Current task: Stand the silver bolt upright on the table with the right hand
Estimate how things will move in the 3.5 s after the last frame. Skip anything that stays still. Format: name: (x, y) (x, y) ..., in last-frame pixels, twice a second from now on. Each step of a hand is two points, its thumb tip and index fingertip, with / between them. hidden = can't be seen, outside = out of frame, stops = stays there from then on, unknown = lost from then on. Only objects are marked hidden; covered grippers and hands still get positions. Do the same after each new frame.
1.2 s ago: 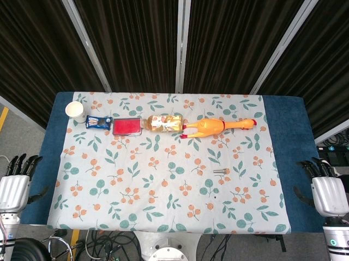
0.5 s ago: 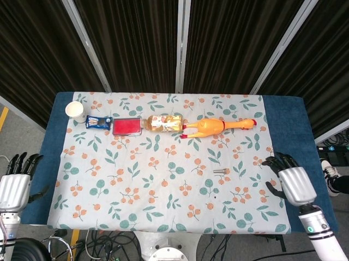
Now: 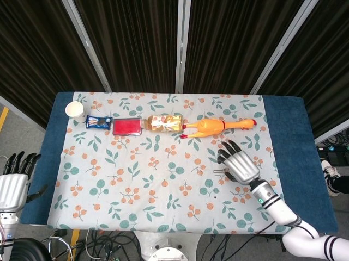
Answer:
right robot hand: (225, 172)/(219, 163) (219, 177)/(214, 170) (216, 173)/(213, 167) (219, 171)/(216, 167) (224, 167)/(222, 162) (225, 166)/(223, 161) (234, 164)/(230, 154) (249, 161)/(242, 144)

